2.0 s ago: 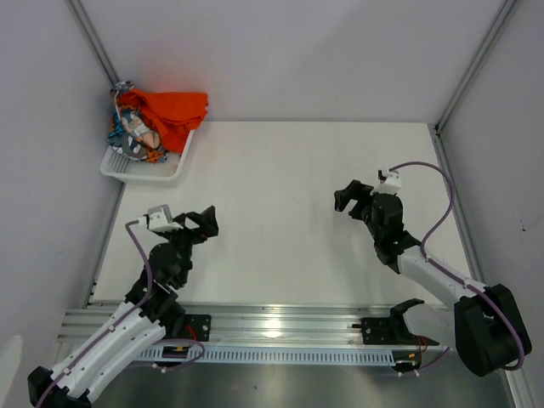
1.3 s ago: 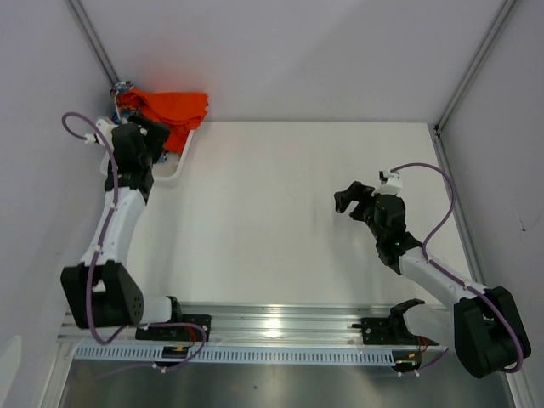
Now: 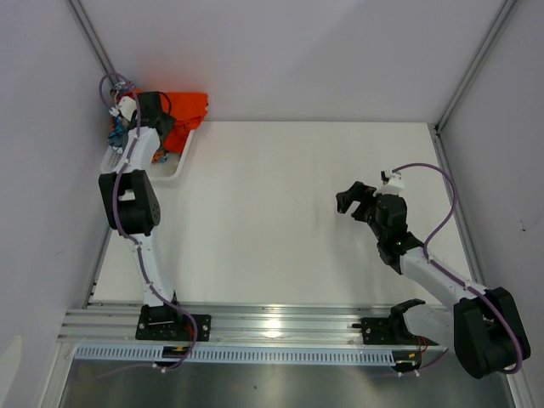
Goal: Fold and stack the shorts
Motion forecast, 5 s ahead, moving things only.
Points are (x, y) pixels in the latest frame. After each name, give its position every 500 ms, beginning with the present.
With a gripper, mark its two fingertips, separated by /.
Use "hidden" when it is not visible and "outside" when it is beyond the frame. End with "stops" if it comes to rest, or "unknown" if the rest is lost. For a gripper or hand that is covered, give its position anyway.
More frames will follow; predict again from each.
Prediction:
orange shorts: (170, 115) (172, 110) (177, 96) (171, 194) (208, 217) (224, 193) (221, 200) stops
robot's left gripper: (159, 140)/(167, 126) (164, 129)/(164, 129) (169, 65)/(169, 65) (127, 30)/(127, 30) (225, 135)/(225, 135) (214, 135)/(214, 135) (213, 139)/(213, 139) stops
robot's right gripper: (338, 194)/(362, 200) (338, 195)/(362, 201) (336, 195)/(360, 201) (324, 200)/(345, 196) (278, 240)/(293, 222) (262, 233)/(284, 221) (242, 235)/(264, 221) (238, 234)/(261, 224) (231, 239)/(254, 229) (227, 232)/(246, 225) (226, 228)/(245, 223)

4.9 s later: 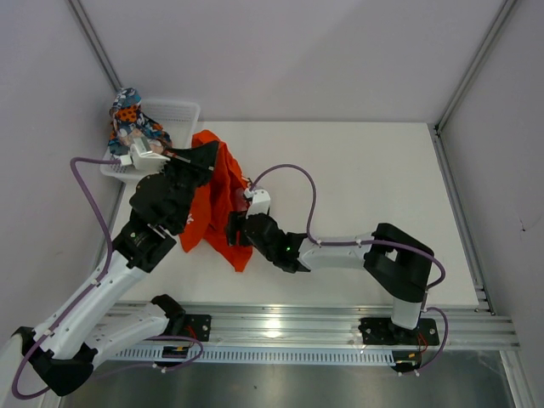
orange shorts: (218, 201) (218, 202) (219, 212) (201, 216) (266, 148) (217, 145) (177, 191) (259, 208) (329, 204) (342, 202) (342, 202)
robot's left gripper: (215, 141)/(215, 141) (215, 144)/(215, 144) (181, 126)/(181, 126) (127, 101)/(127, 101) (223, 58)/(223, 58) (144, 63)/(144, 63) (99, 57)/(99, 57) (288, 125)/(288, 125) (313, 113)/(332, 104) (258, 110)/(283, 104) (250, 176)/(276, 171)
robot's right gripper: (225, 228)/(246, 223) (237, 225)/(237, 225) (244, 258)/(244, 258) (254, 234)/(254, 234) (331, 142)/(331, 142) (300, 154)/(300, 154) (259, 197)/(259, 197) (350, 217)/(350, 217) (390, 206)/(408, 225) (382, 202)/(399, 217) (323, 203)/(341, 209)

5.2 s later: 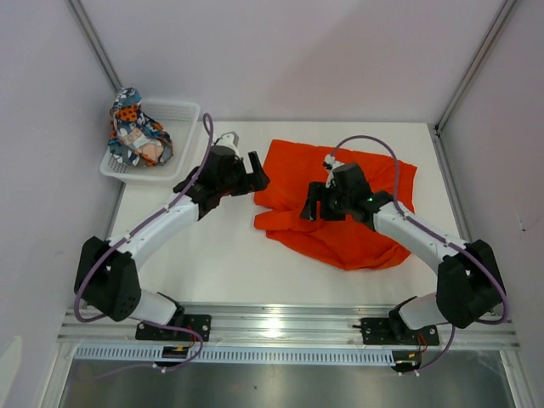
orange shorts: (342, 202) (342, 202) (342, 202) (333, 207) (323, 212) (323, 212) (323, 212) (323, 212) (323, 212) (322, 206) (321, 200)
robot's left gripper: (241, 185)/(267, 180) (215, 189)/(239, 180) (209, 192)/(234, 183) (206, 195)/(232, 186) (208, 201)/(233, 192) (217, 230)/(240, 223) (221, 237)/(242, 228) (226, 247)/(246, 236) (238, 261)/(256, 248) (243, 270)/(263, 256) (254, 281)/(275, 265)
robot's right gripper: (302, 215)/(320, 215) (279, 244)/(291, 237) (280, 232)/(282, 231) (263, 239)/(264, 239) (265, 243)/(277, 233) (328, 222)/(353, 225) (387, 231)/(405, 250) (398, 246)/(407, 260) (405, 250)/(405, 250) (403, 230)/(403, 230) (401, 218)/(401, 218)

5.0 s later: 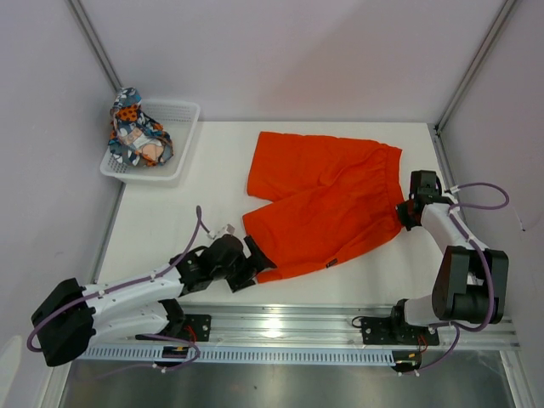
orange shorts: (321, 200) (321, 200) (323, 200) (330, 202) (335, 200) (331, 190) (325, 186) (316, 187) (309, 190) (316, 201) (319, 193)
robot's left gripper: (255, 280)/(274, 265) (259, 283)/(276, 269) (260, 279)/(268, 273) (261, 275)/(261, 275) (253, 249)/(253, 249) (234, 214)/(234, 214) (224, 149)/(224, 149) (197, 148)/(197, 148) (204, 196)/(204, 196) (221, 187)/(221, 187) (238, 132)/(238, 132)
robot's right gripper: (401, 218)/(401, 218) (402, 217)/(402, 217) (403, 218)/(403, 218) (407, 220)/(407, 220) (414, 227)/(414, 227) (404, 218)/(404, 218) (363, 130)/(363, 130) (351, 144)/(351, 144) (381, 225)/(381, 225) (382, 248)/(382, 248) (393, 221)/(393, 221)

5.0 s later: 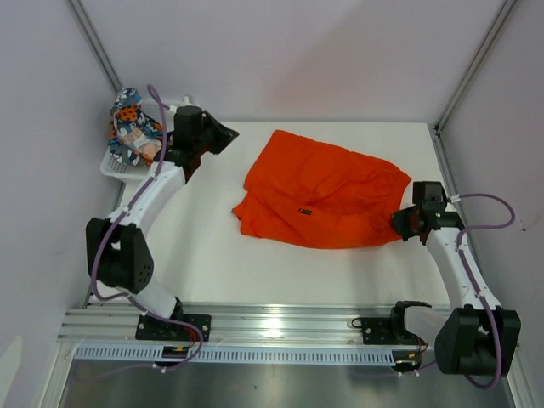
orange shorts: (319, 193) (319, 187) (320, 188) (320, 188) (320, 188) (320, 188) (320, 188) (320, 188) (320, 186) (318, 178) (311, 172)
robot's left gripper: (237, 134)/(237, 134) (244, 147)/(246, 145) (242, 190)/(262, 180) (251, 203)/(261, 197) (253, 201)/(262, 195) (252, 198)/(262, 193) (255, 195)/(261, 192) (264, 198)/(264, 198) (264, 182)/(264, 182) (251, 166)/(251, 166) (235, 159)/(235, 159)
robot's right gripper: (392, 223)/(392, 223) (393, 203)/(393, 203) (390, 207)/(390, 207) (387, 205)/(387, 205) (386, 205)/(386, 205) (384, 203)/(384, 203) (383, 202)/(383, 202) (383, 202)/(383, 202) (383, 203)/(383, 203) (391, 196)/(391, 196) (402, 188)/(402, 188)

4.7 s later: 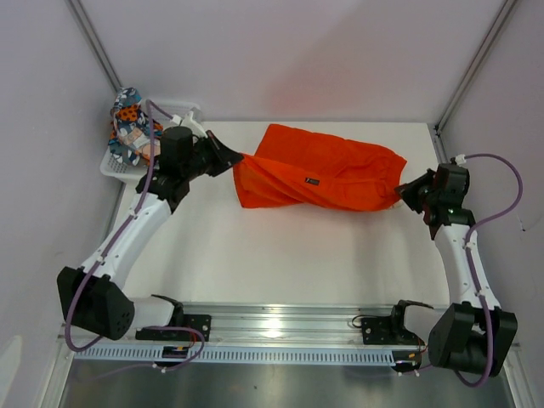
orange shorts: (314, 170) (308, 173) (307, 181) (310, 179) (317, 171) (327, 168) stops
robot's left gripper: (242, 157)/(242, 157) (226, 159)/(226, 159) (235, 149)/(235, 149) (253, 118)/(253, 118) (262, 113)/(262, 113) (255, 124)/(272, 111) (242, 131)/(261, 117) (257, 167)/(275, 157) (259, 179)/(276, 172) (265, 173)/(274, 169) (265, 174)/(272, 171)
robot's right gripper: (398, 189)/(398, 189) (401, 192)/(401, 192) (399, 199)/(399, 199) (396, 201)/(396, 201) (401, 174)/(401, 174) (400, 147)/(406, 170) (394, 140)/(407, 160) (367, 174)/(374, 181) (363, 189)/(364, 190) stops

